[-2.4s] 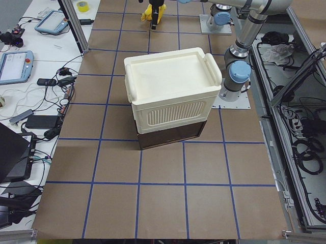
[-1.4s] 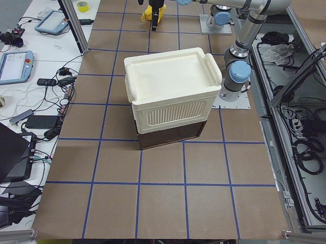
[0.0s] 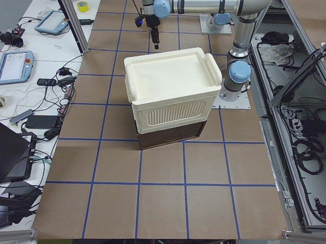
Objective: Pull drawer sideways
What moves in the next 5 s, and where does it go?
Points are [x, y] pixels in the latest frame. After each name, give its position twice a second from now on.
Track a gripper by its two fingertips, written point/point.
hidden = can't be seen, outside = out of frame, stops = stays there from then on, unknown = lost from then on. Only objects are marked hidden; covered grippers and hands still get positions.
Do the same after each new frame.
black robot gripper: [157, 49]/[156, 43] [158, 63]/[158, 57] [159, 73]/[158, 68] [159, 83]/[159, 78] [159, 90]/[159, 84] [159, 90]/[159, 84] [159, 90]/[159, 84] [159, 90]/[159, 85] [159, 91]/[159, 86] [159, 91]/[159, 85] [159, 88]/[159, 83]

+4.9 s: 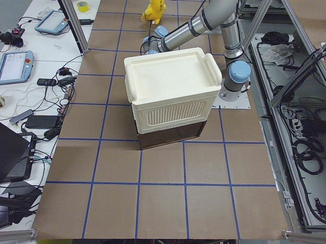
black robot gripper: [159, 89]/[159, 83] [159, 87]/[159, 81] [159, 85]/[159, 79] [159, 82]/[158, 77] [158, 80]/[158, 74] [158, 79]/[158, 74] [158, 78]/[158, 73] [158, 78]/[158, 72] [157, 62]/[157, 56] [155, 46]/[155, 41] [154, 38]/[155, 33]

